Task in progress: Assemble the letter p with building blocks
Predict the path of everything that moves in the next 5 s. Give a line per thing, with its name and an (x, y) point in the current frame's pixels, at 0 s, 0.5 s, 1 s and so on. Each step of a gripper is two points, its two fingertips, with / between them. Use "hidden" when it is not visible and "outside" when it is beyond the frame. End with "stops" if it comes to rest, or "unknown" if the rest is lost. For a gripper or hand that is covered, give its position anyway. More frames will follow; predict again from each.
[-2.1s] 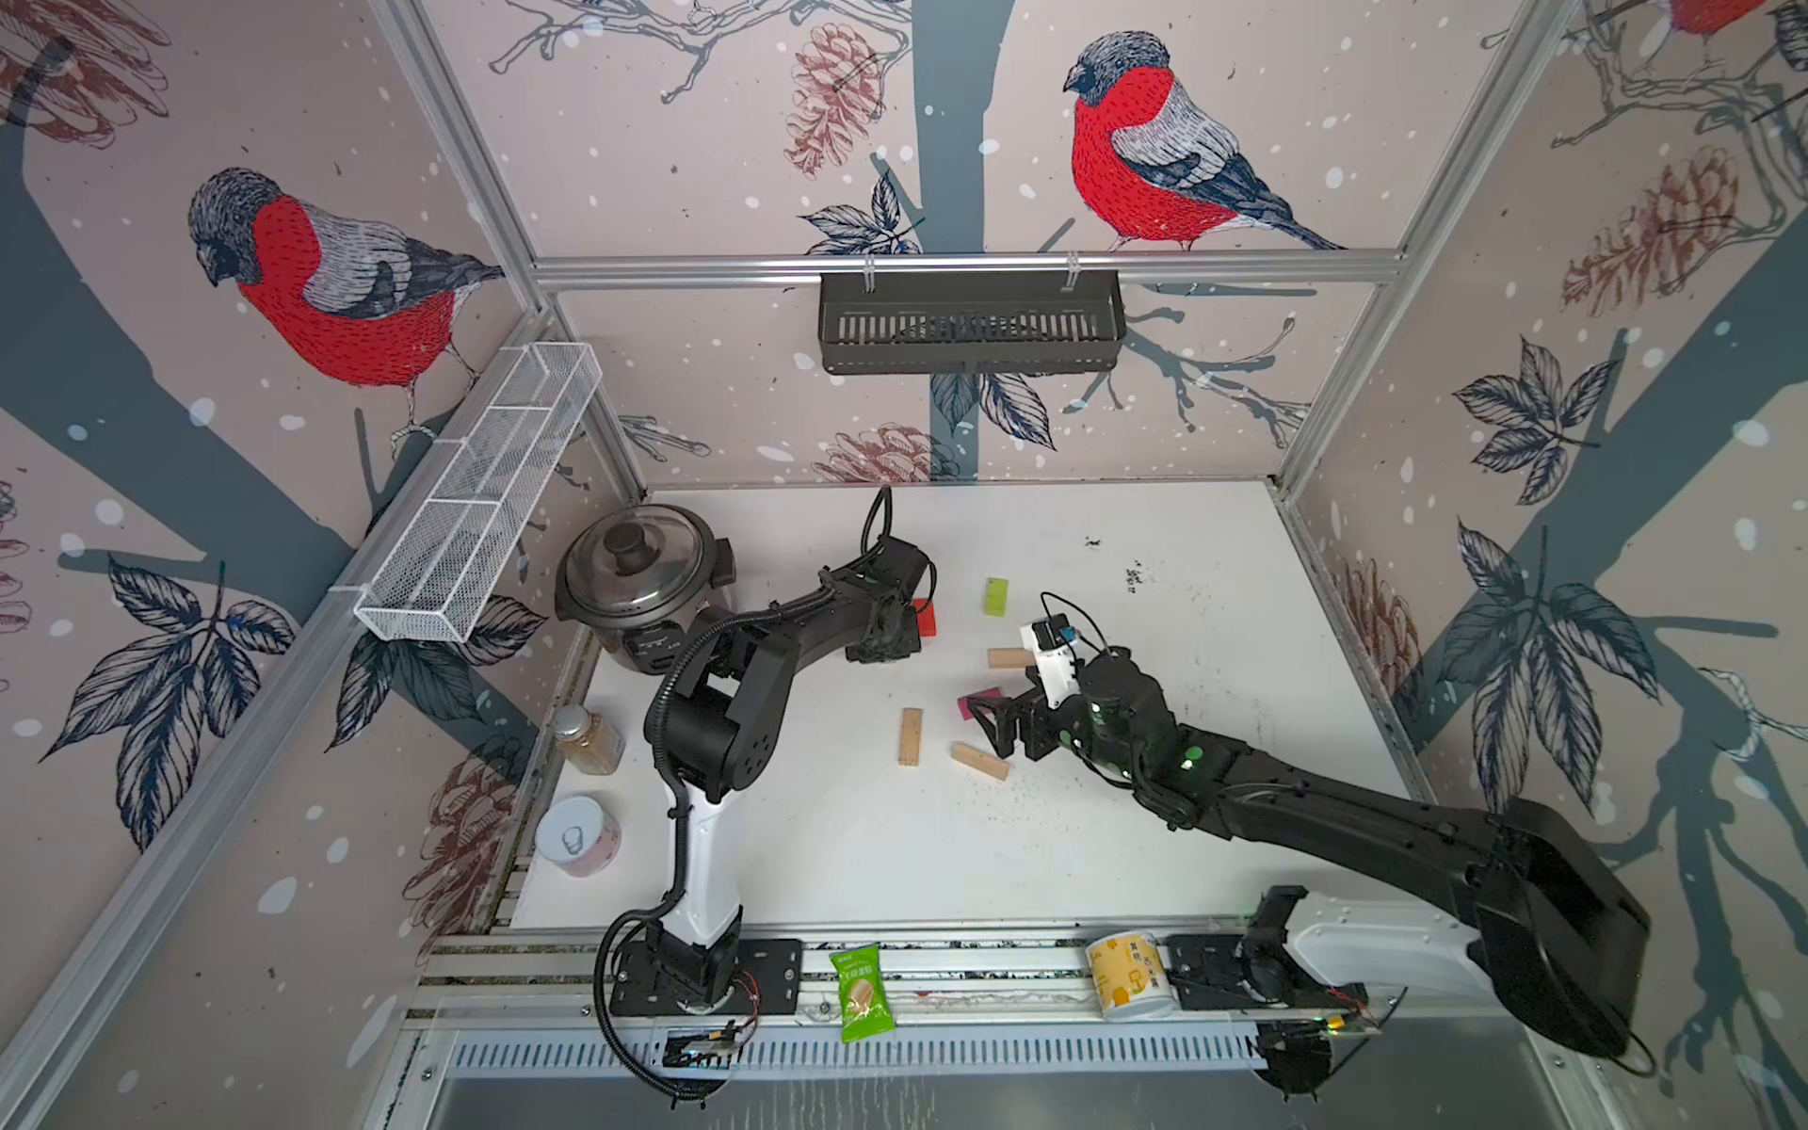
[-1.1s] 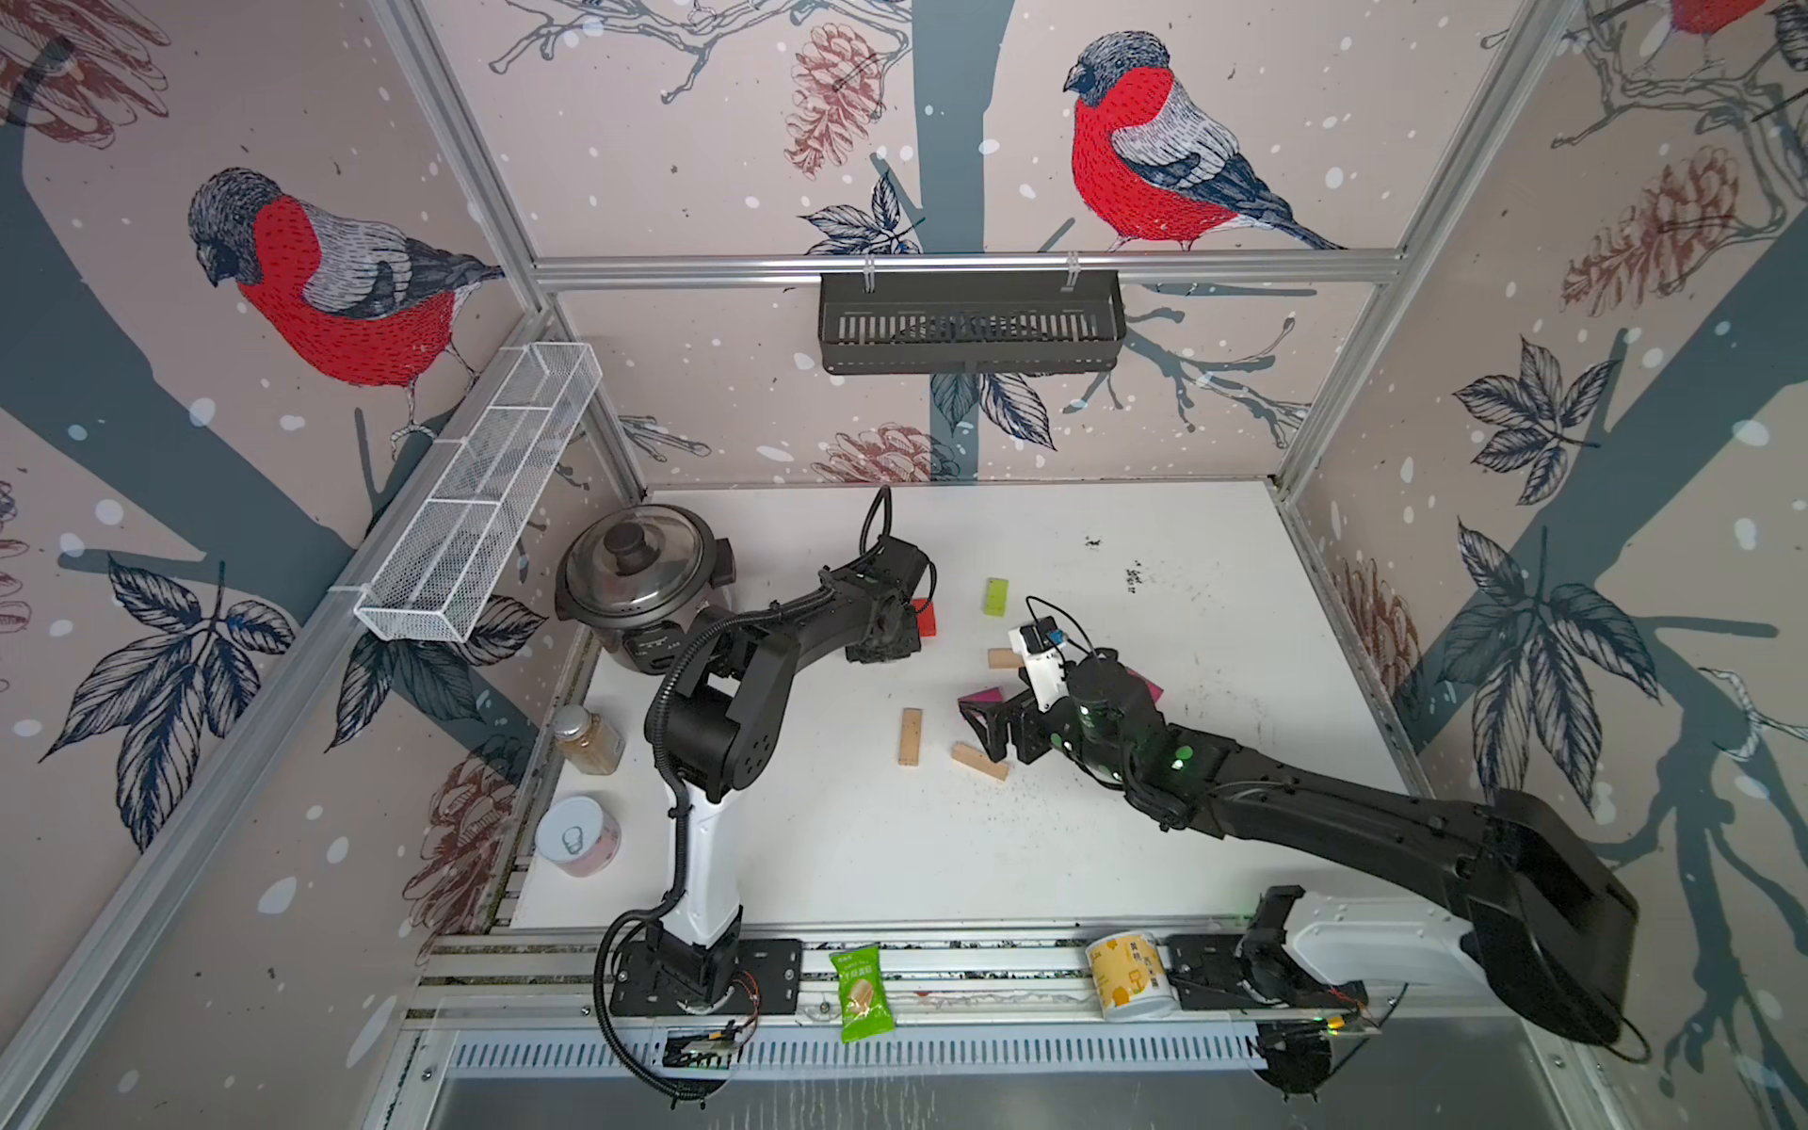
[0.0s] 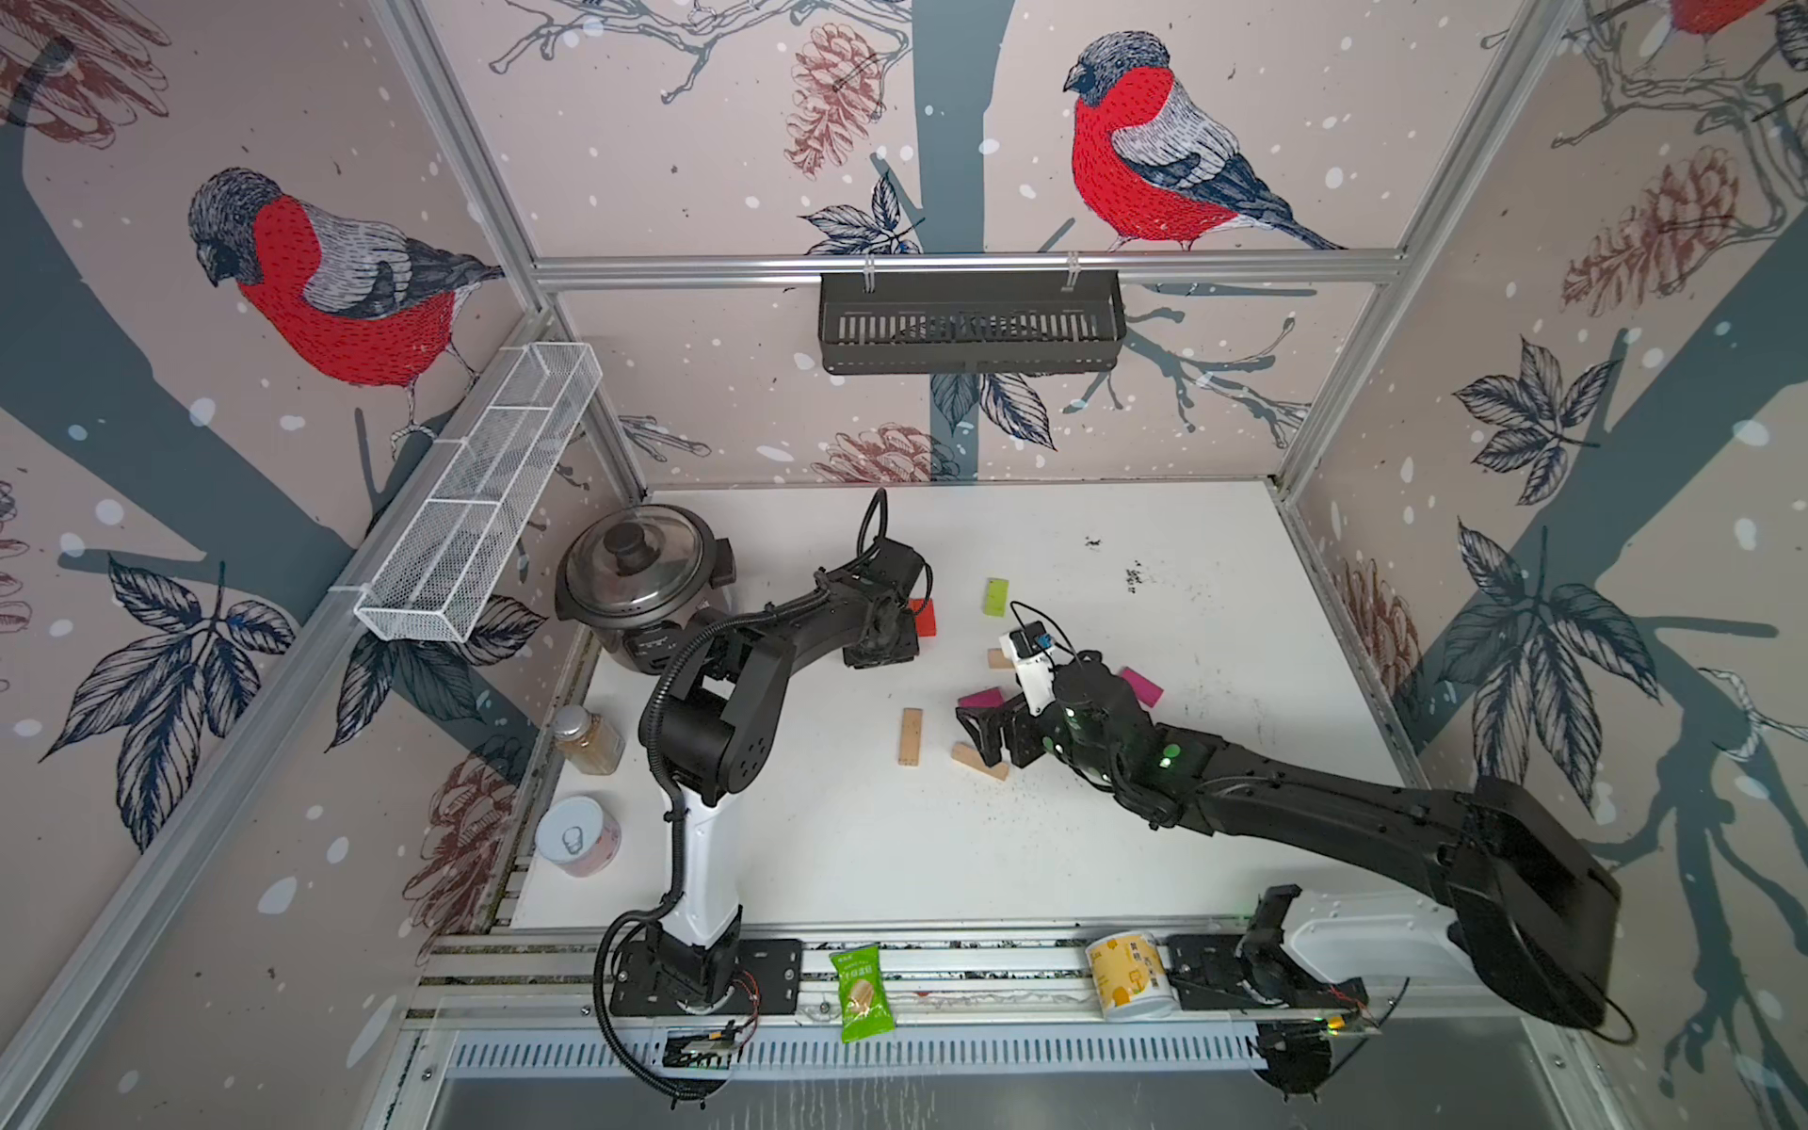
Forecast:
robot's left gripper: (876, 655)/(902, 651) (877, 656)/(902, 651) (879, 651)/(904, 647) (879, 644)/(903, 640) (878, 640)/(903, 636) (878, 637)/(903, 633) (878, 634)/(903, 631) (878, 635)/(902, 631) (876, 643)/(904, 638) (839, 615)/(901, 602) (780, 649)/(849, 642)

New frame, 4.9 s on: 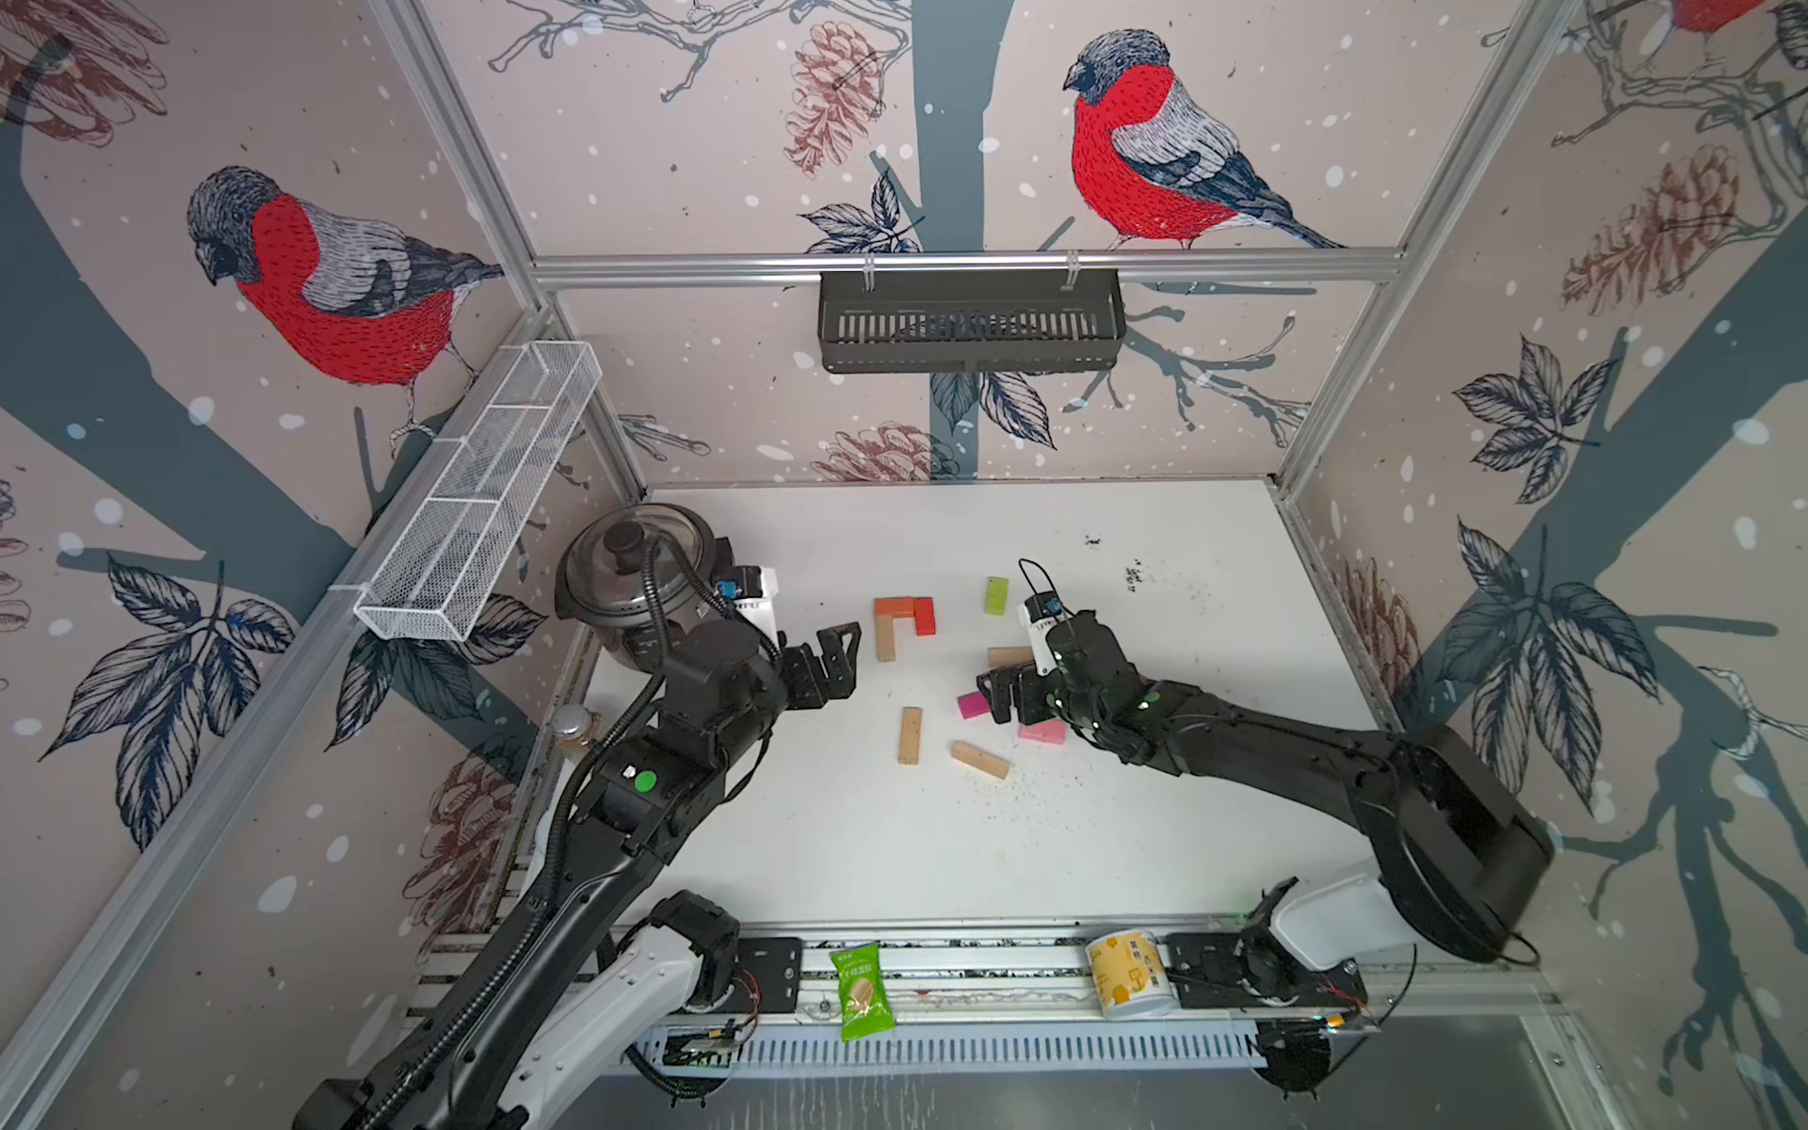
magenta block: (980, 701) hidden hidden hidden hidden hidden hidden hidden hidden (927, 641) (927, 641)
robot's right gripper: (979, 682)/(1038, 666) (949, 696)/(1010, 679) (951, 707)/(1006, 692) (951, 711)/(994, 697) (944, 692)/(983, 682) (924, 650)/(962, 645) (912, 645)/(949, 641) (907, 642)/(945, 639) (900, 640)/(945, 636) (899, 620)/(947, 616) (962, 633)/(968, 632)

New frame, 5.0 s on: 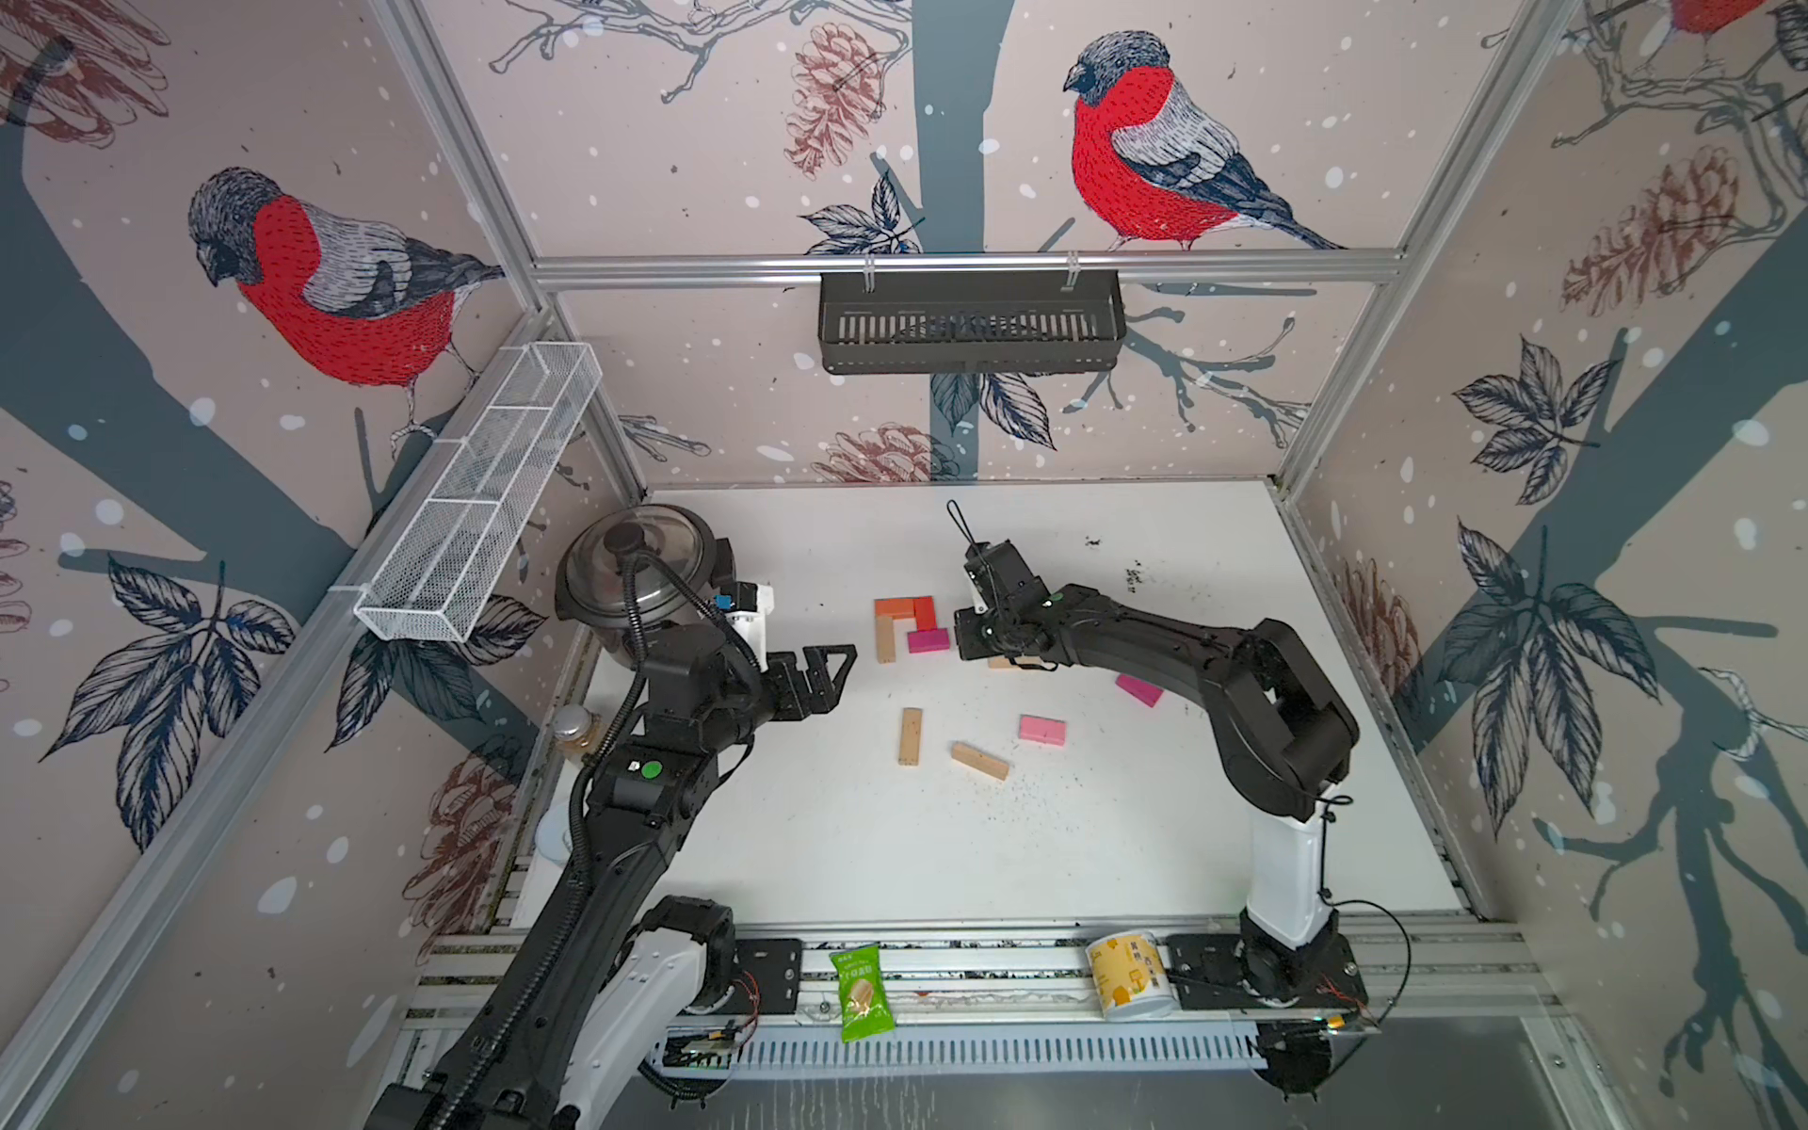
robot's left gripper: (797, 656)/(853, 651) (806, 662)/(862, 657) (811, 669)/(864, 662) (814, 677)/(866, 667) (811, 676)/(864, 665) (810, 676)/(863, 665) (865, 689)/(889, 683) (905, 681)/(906, 681) (911, 671)/(912, 670) stops

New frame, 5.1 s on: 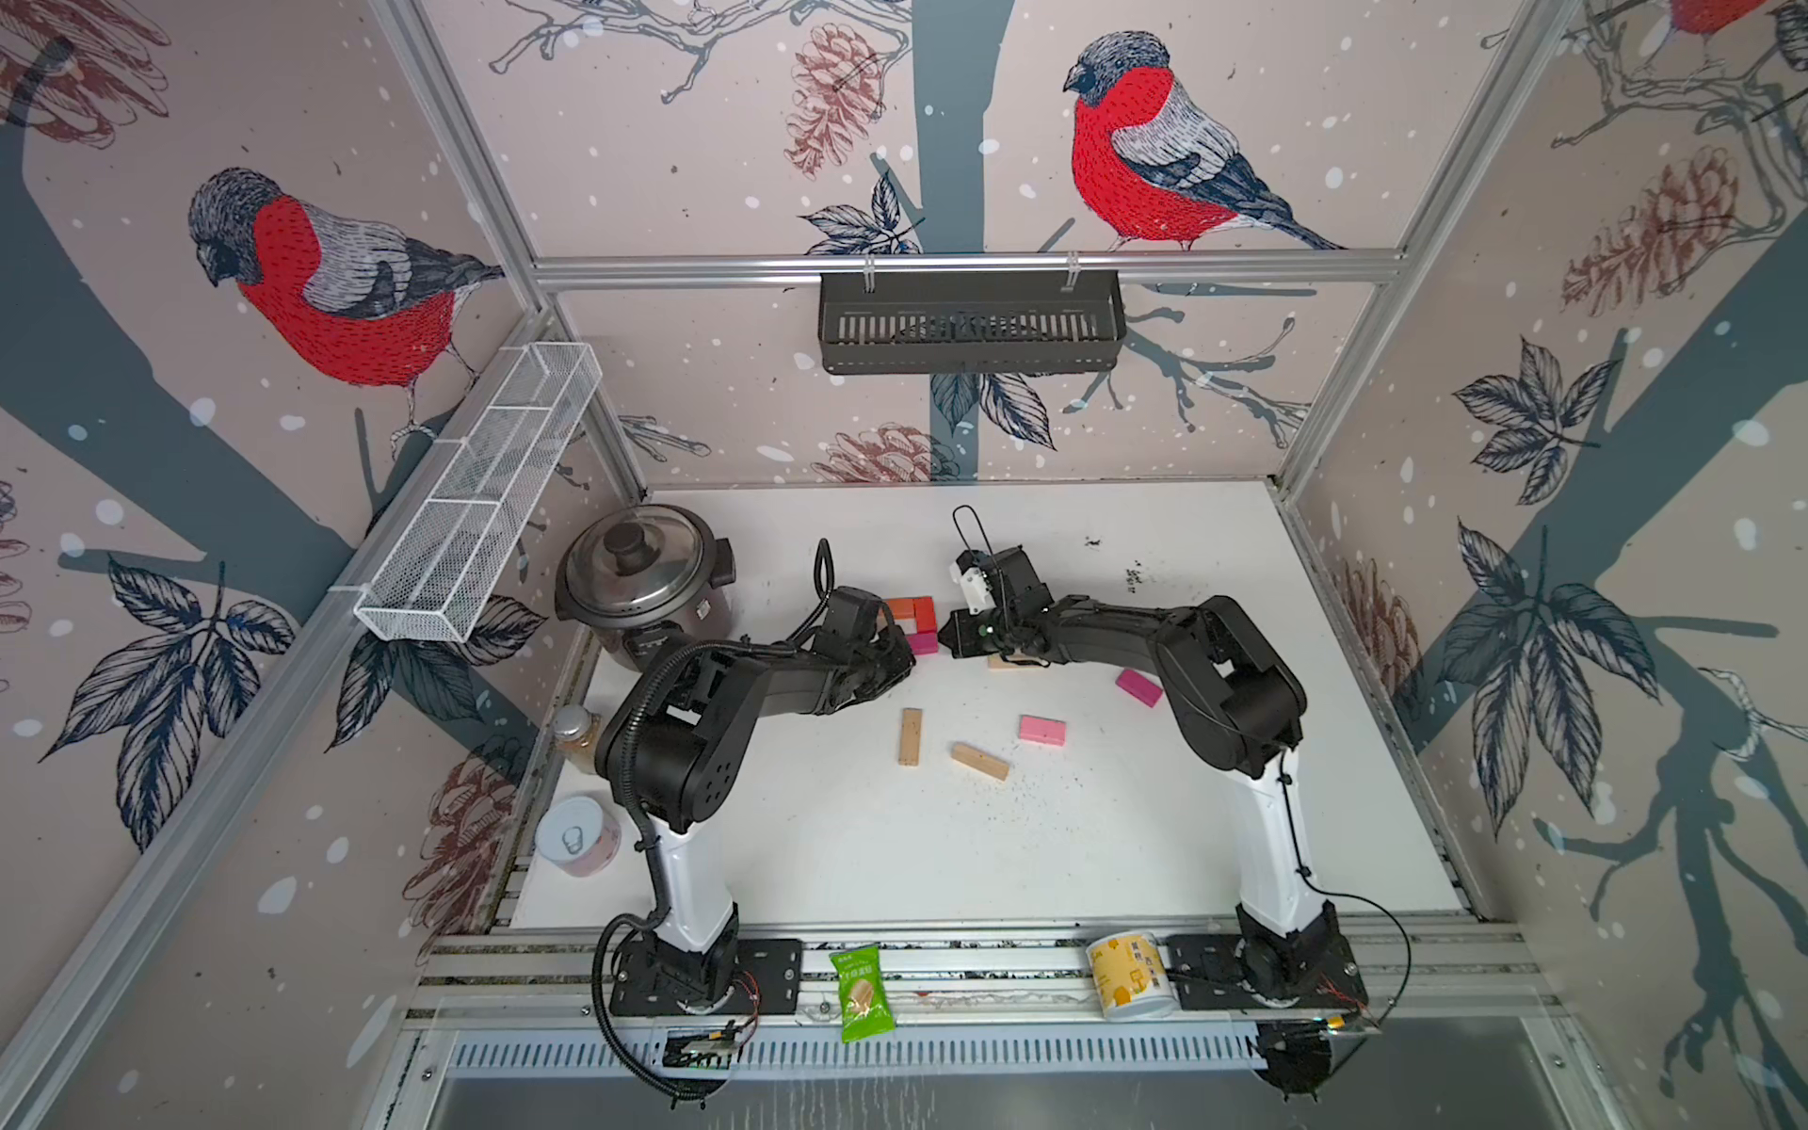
robot's left gripper: (913, 660)/(914, 659) (915, 658)/(916, 657) (916, 660)/(918, 659) (885, 628)/(908, 618) (793, 646)/(851, 631) (787, 665)/(841, 647) (787, 666)/(840, 647) (808, 670)/(851, 639) (836, 620)/(876, 587) (853, 605)/(893, 580) (870, 607)/(909, 586)
robot's right gripper: (937, 639)/(943, 639) (935, 638)/(941, 637) (942, 637)/(948, 637) (945, 625)/(973, 626) (913, 608)/(953, 609) (893, 615)/(932, 615) (894, 614)/(932, 615) (923, 613)/(967, 620) (975, 657)/(1022, 663) (986, 671)/(1036, 673) (985, 672)/(1035, 675)

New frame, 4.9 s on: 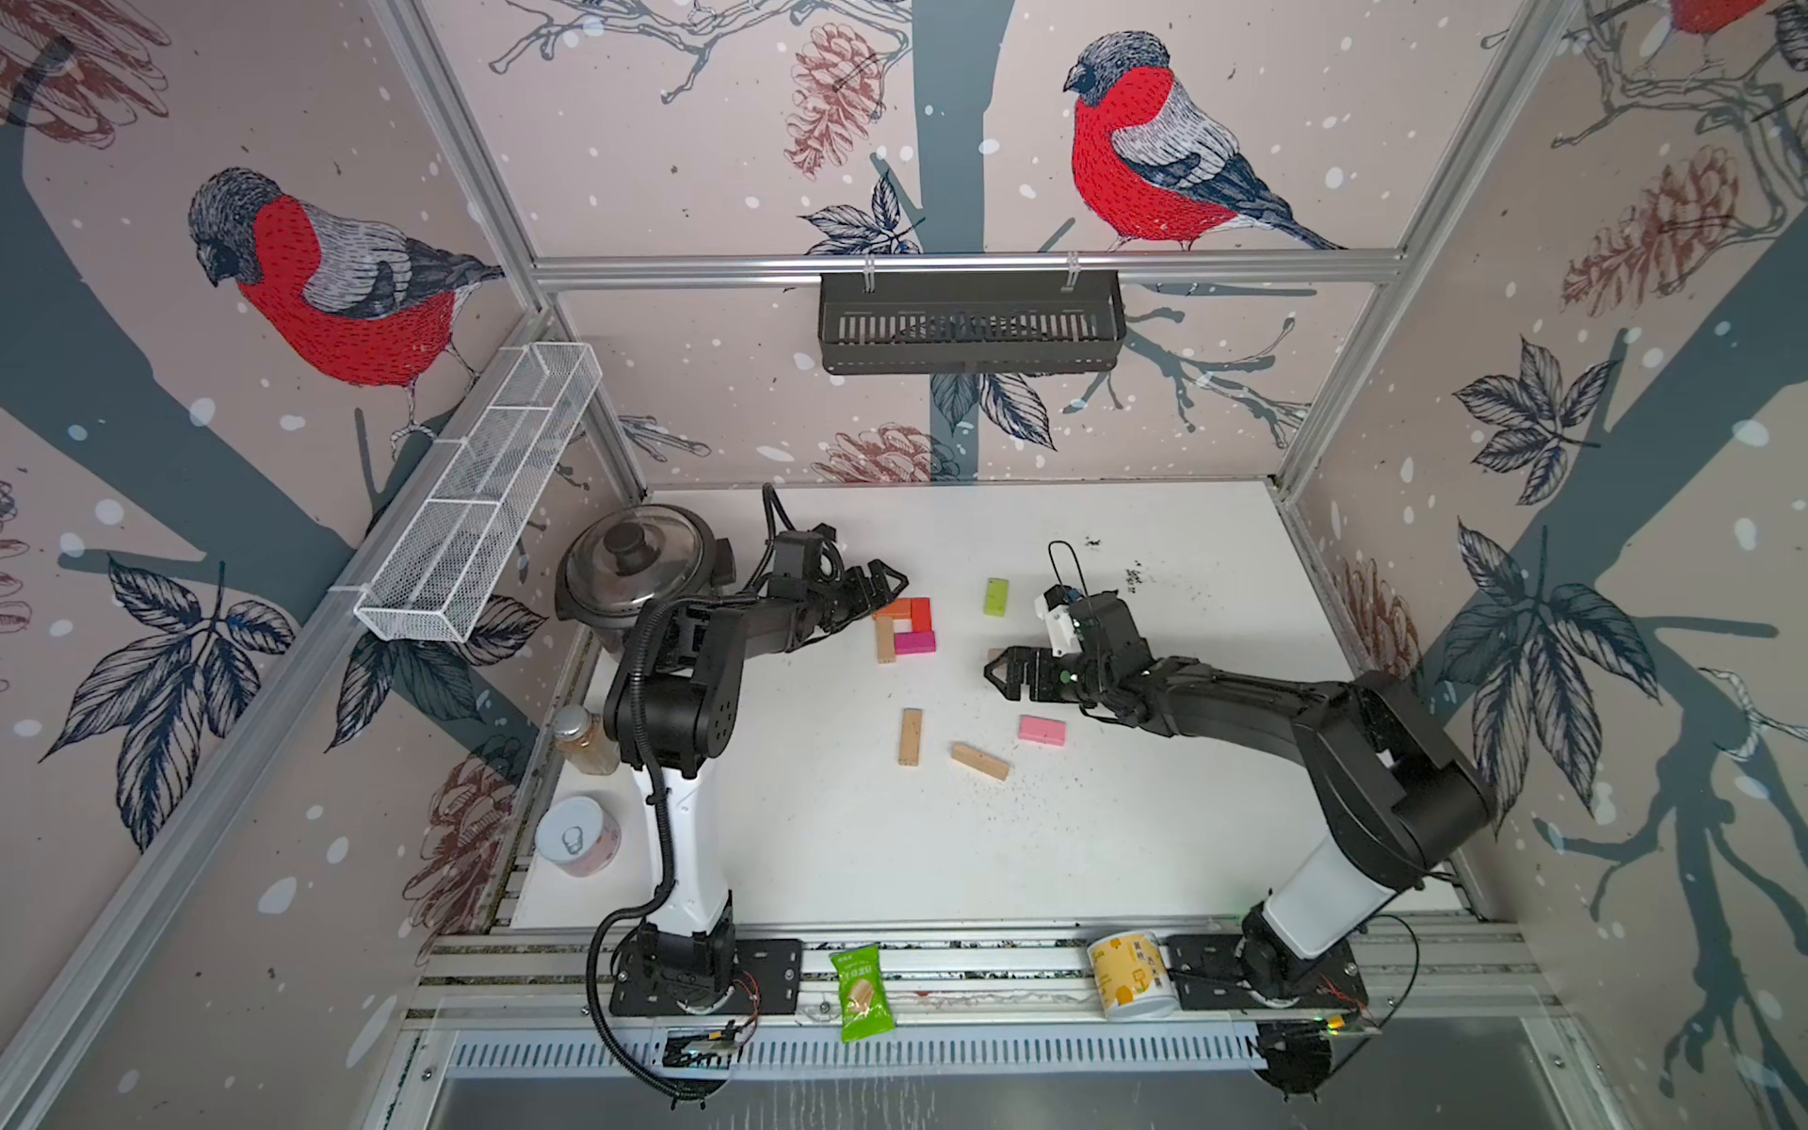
robot's left gripper: (868, 607)/(907, 585) (872, 613)/(910, 591) (873, 615)/(912, 594) (873, 617)/(911, 595) (863, 621)/(896, 593) (866, 620)/(896, 592) (869, 618)/(898, 590) (870, 618)/(899, 590) (870, 617)/(899, 589) (852, 633)/(882, 599) (857, 670)/(914, 654)
robot's right gripper: (985, 672)/(1036, 674) (983, 672)/(1033, 675) (982, 672)/(1032, 675) (981, 672)/(1032, 675) (948, 632)/(996, 636) (926, 606)/(969, 613) (903, 601)/(943, 606) (895, 602)/(932, 605) (894, 602)/(931, 604) (909, 600)/(948, 604) (941, 585)/(988, 581)

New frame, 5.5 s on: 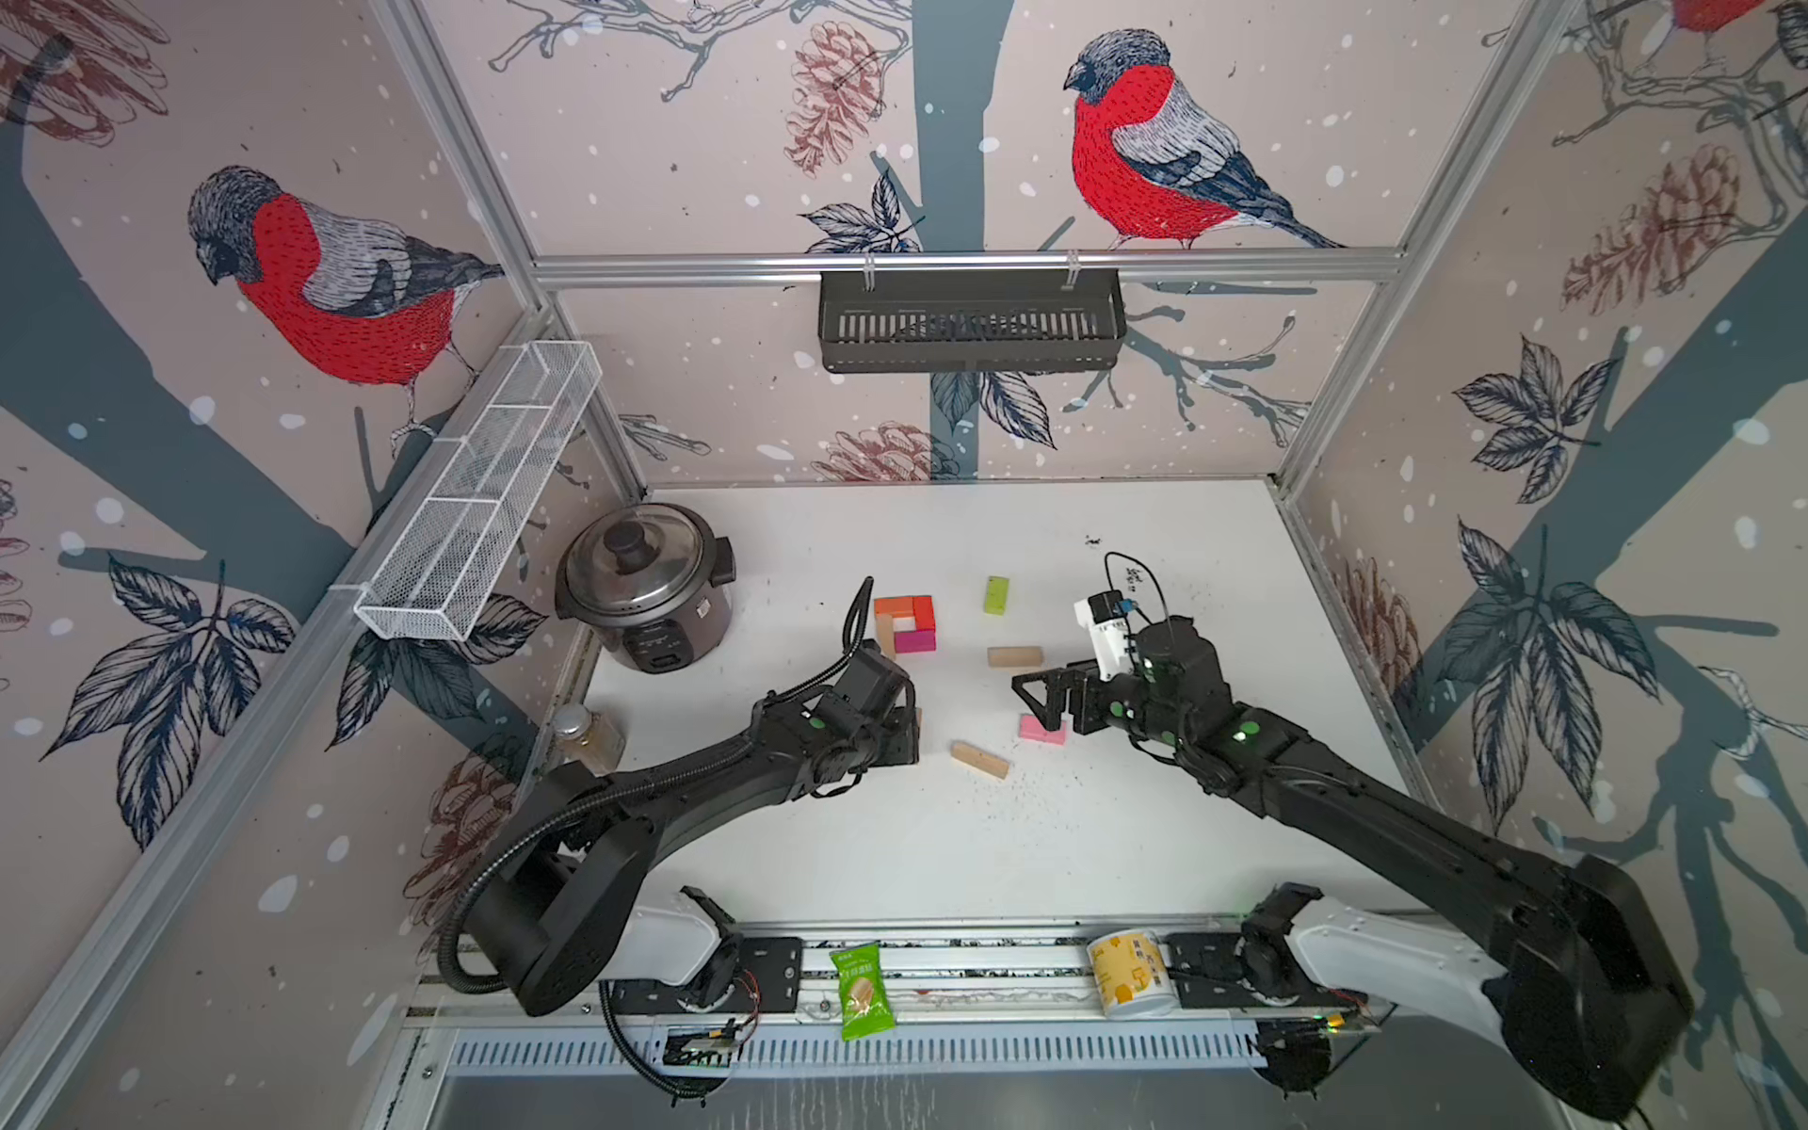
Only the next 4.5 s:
robot's left gripper: (875, 737)/(917, 734) (893, 745)/(926, 744) (901, 750)/(924, 750) (902, 734)/(921, 732) (879, 708)/(897, 704) (878, 703)/(896, 700) stops

